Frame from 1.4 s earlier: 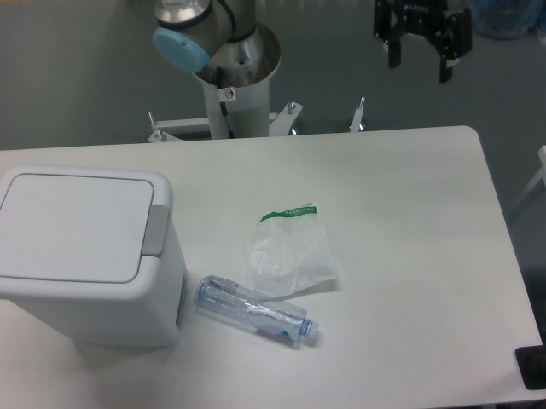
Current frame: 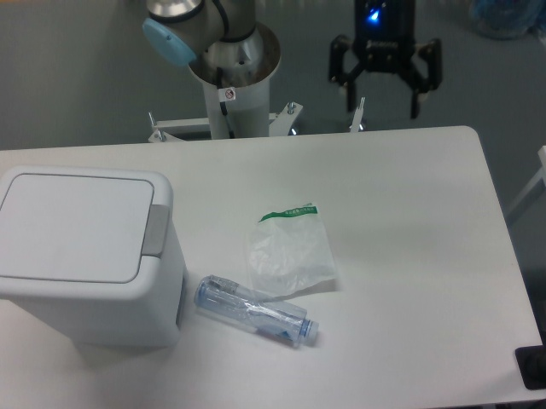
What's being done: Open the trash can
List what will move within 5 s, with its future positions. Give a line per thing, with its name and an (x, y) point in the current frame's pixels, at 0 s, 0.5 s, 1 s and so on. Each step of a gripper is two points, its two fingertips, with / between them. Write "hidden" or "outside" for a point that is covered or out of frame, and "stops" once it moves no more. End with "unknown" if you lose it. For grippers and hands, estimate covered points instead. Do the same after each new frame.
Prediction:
white trash can lid: (73, 228) (73, 228) (73, 228) (73, 228) (73, 228) (73, 228) (73, 228) (72, 226) (65, 221) (34, 213) (10, 207)
gripper: (408, 116)/(350, 111) (359, 171)/(294, 178) (280, 212)/(214, 217) (238, 235)/(171, 238) (225, 245)/(158, 246) (224, 246)/(158, 247) (224, 246)/(159, 248) (225, 248)/(160, 249) (225, 249)/(160, 250) (232, 222)/(161, 221) (325, 204)/(257, 212)

